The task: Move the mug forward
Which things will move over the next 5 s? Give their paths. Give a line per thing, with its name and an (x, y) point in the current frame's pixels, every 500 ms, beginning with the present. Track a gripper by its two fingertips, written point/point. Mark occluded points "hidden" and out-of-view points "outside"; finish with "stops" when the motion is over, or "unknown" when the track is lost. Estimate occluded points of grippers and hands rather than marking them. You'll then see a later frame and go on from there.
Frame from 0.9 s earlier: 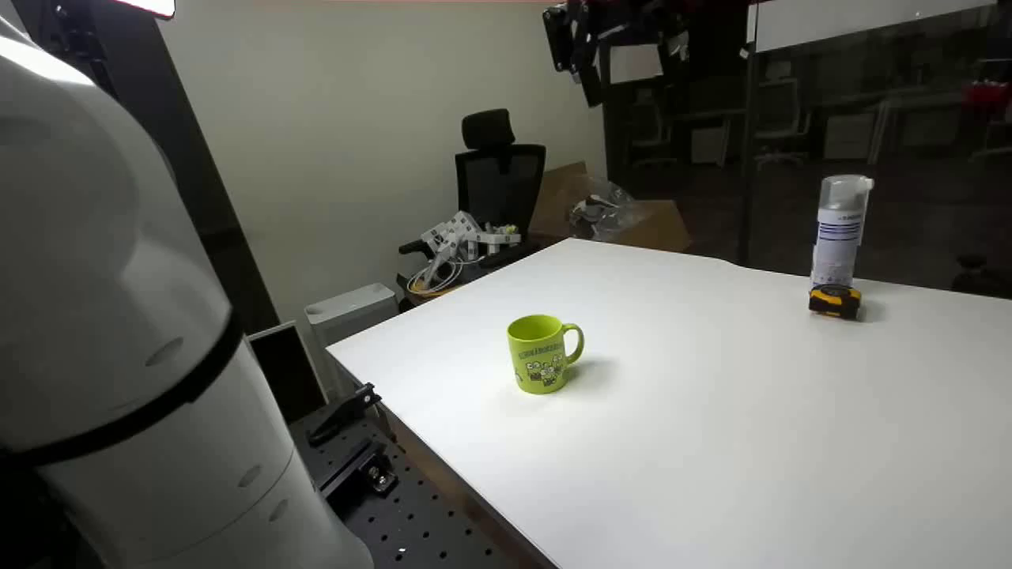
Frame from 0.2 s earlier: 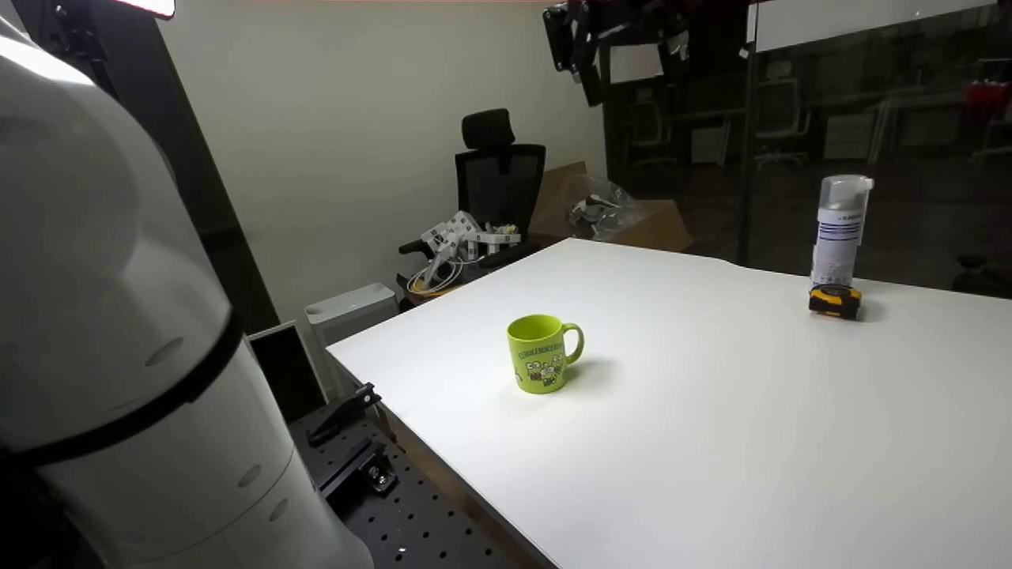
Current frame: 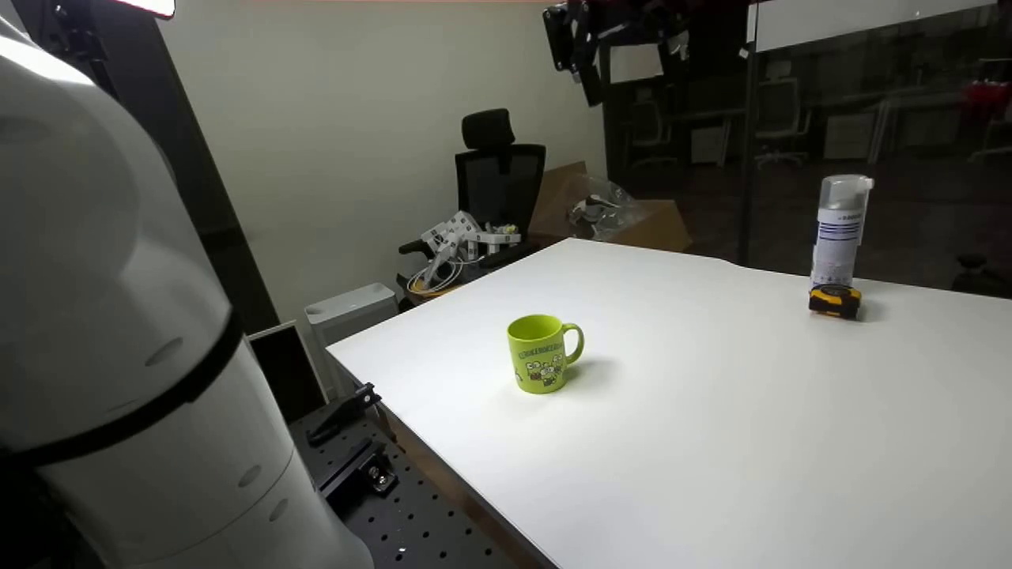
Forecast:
gripper: (675, 80)/(603, 101) (663, 137)/(595, 150) (591, 236)/(537, 234) (575, 248)/(522, 246) (562, 278)/(507, 276) (549, 322)/(493, 316) (536, 329)/(477, 329) (538, 324)/(479, 327) (548, 303)/(495, 312) (531, 305)/(480, 308) (525, 318)/(474, 315)

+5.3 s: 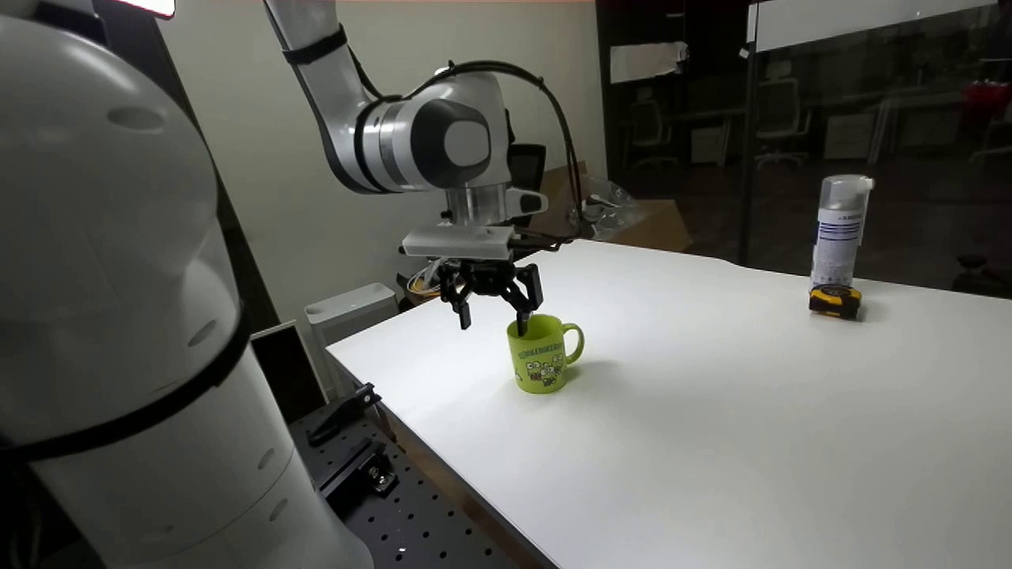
green mug: (541, 354) (541, 354) (541, 354) (541, 354) (546, 350) (549, 348) (573, 346) (631, 342) (688, 338) (710, 332) (712, 330)
gripper: (522, 331)/(470, 326) (536, 331)/(481, 329) (539, 322)/(484, 325) (540, 335)/(494, 339) (530, 341)/(513, 342) (526, 339)/(520, 340) (531, 336)/(525, 337) (593, 329)/(586, 328) (666, 321)/(659, 320) (687, 312)/(682, 311) (695, 308)/(677, 303)

